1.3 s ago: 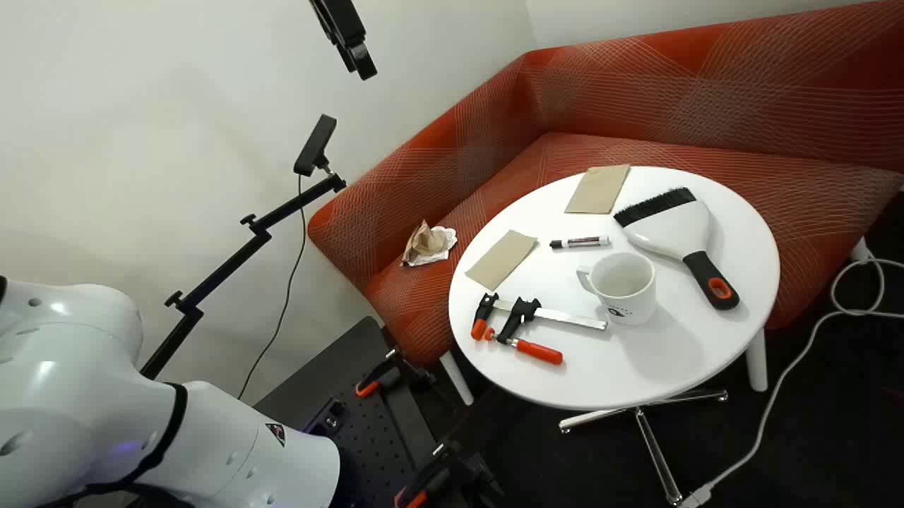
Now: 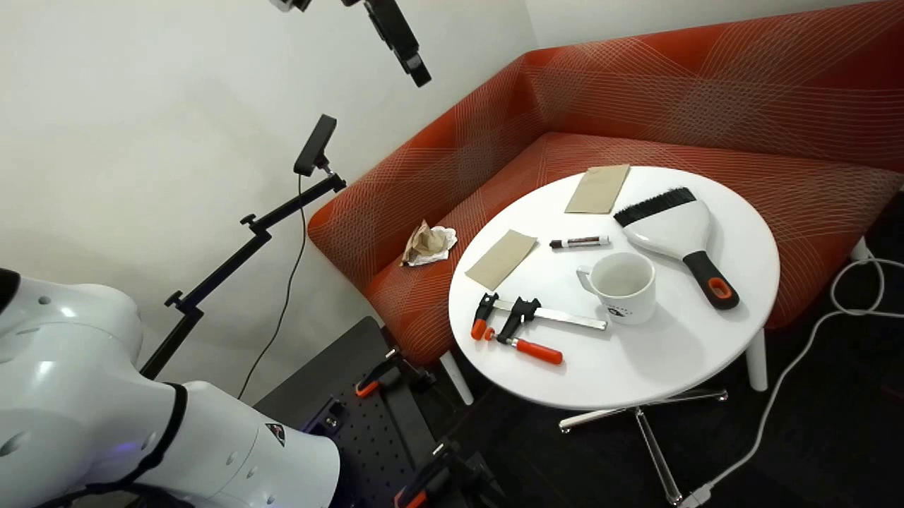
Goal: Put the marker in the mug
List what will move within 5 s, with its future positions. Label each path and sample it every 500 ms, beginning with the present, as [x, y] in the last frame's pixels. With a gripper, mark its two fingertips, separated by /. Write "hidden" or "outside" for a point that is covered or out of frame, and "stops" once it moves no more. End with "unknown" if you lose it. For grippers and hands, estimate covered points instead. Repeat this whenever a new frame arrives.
black and white marker: [579, 243] [579, 243] [579, 243] [579, 243] [579, 243] [579, 243] [579, 243] [579, 243] [580, 241] [586, 229] [599, 202]
gripper: [428, 82]/[415, 70] [493, 135]/[490, 112] [522, 177]/[524, 148] [524, 181]/[526, 152] [532, 201]/[536, 172] [557, 230]/[563, 201] [573, 243]/[578, 214] [583, 250]/[587, 223] [589, 247]/[590, 235] [597, 236]/[598, 230] [607, 200]/[609, 193]

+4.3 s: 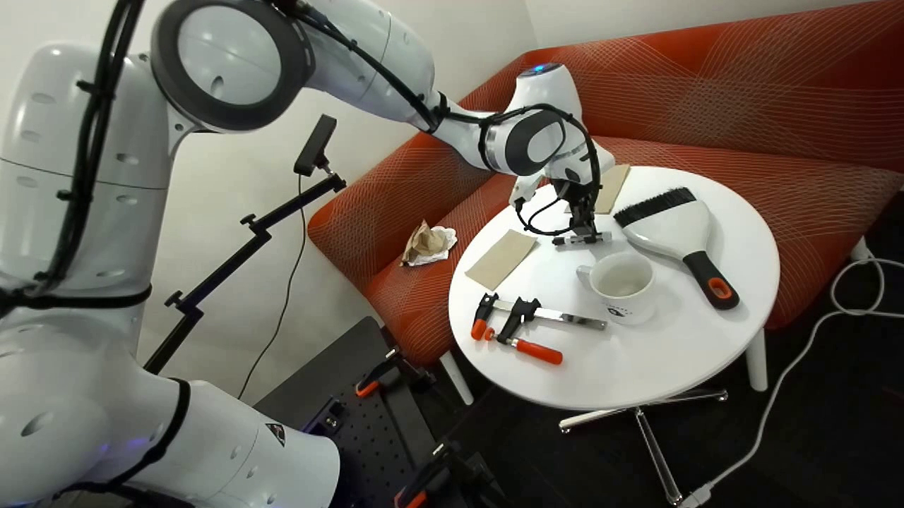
black and white marker: [582, 238] [595, 211] [607, 183] [642, 182] [678, 185] [658, 213] [643, 237] [638, 254] [634, 267] [632, 275] [630, 284]
gripper: [593, 241]/[593, 235] [605, 211]/[606, 205] [617, 184]/[619, 178] [656, 178]/[659, 170] [678, 187]/[682, 178] [662, 220]/[668, 211] [643, 239]/[650, 230] [643, 258]/[650, 249] [626, 270]/[633, 262] [612, 279]/[634, 253] [609, 261]/[642, 221]

